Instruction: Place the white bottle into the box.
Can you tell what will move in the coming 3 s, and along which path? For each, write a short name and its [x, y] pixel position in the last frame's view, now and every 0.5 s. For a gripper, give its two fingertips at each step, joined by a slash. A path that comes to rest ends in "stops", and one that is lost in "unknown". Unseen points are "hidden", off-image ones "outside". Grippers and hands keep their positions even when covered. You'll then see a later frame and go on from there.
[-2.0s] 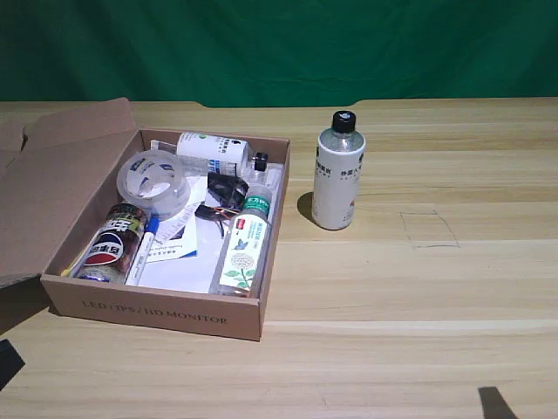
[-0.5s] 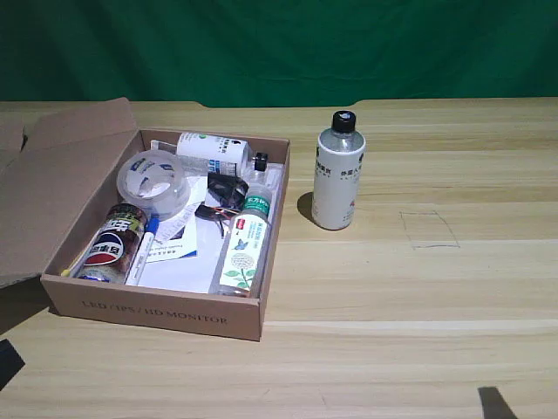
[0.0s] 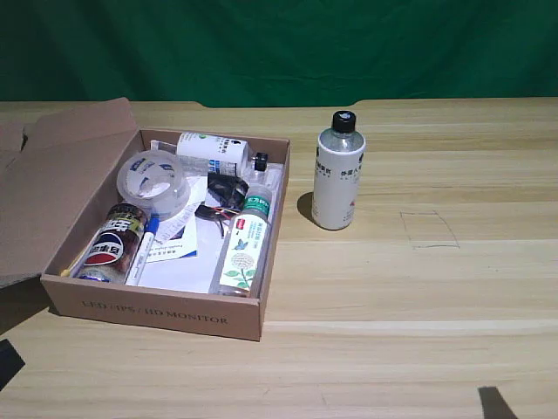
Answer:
right gripper: [482, 389]/[493, 388] [482, 389]/[493, 388] [482, 389]/[493, 388] [482, 389]/[493, 388] [482, 389]/[492, 388] [481, 389]/[491, 388] [470, 391]/[480, 390]

